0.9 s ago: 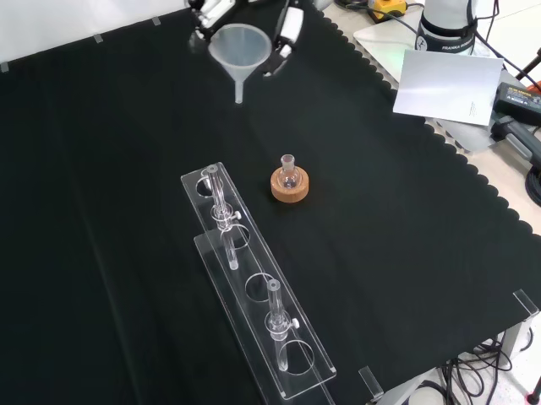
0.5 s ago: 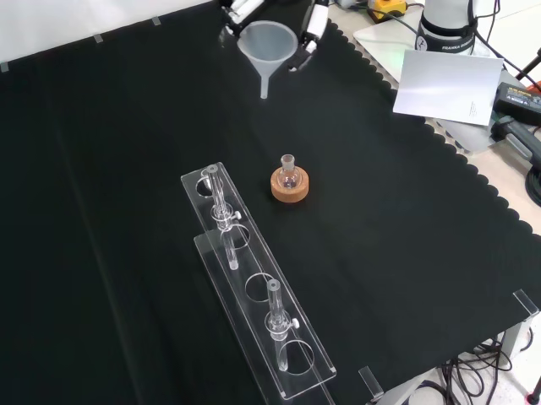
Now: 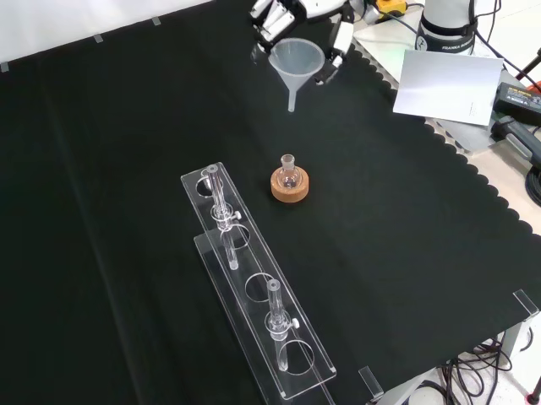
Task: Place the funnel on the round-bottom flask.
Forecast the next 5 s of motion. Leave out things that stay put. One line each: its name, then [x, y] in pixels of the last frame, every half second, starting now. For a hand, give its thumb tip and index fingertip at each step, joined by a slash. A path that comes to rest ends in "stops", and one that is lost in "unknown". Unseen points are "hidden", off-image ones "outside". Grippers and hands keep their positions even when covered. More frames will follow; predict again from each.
translucent plastic funnel: [296, 66] [307, 91] [301, 103] [294, 114] [288, 120] [285, 122] [287, 127] [288, 131] [289, 135] [290, 139] [289, 141]
white five-fingered robot hand: [319, 83]/[263, 56] [329, 105]/[276, 80] [322, 117]/[270, 93] [315, 128]/[264, 105] [309, 134]/[259, 112] [307, 137]/[256, 115] [308, 140]/[258, 119] [310, 144]/[259, 123] [311, 148]/[260, 128] [312, 151]/[261, 133] [310, 152]/[260, 135]

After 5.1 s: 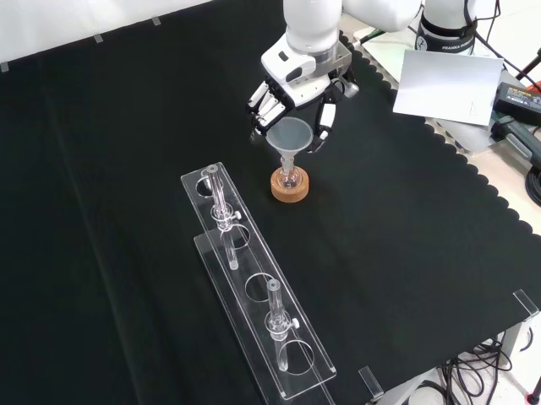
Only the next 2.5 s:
white five-fingered robot hand: [309, 152]/[260, 135] [311, 151]/[258, 139] [316, 151]/[257, 140] [322, 150]/[254, 136] [323, 136]/[248, 117] [313, 121]/[238, 105]

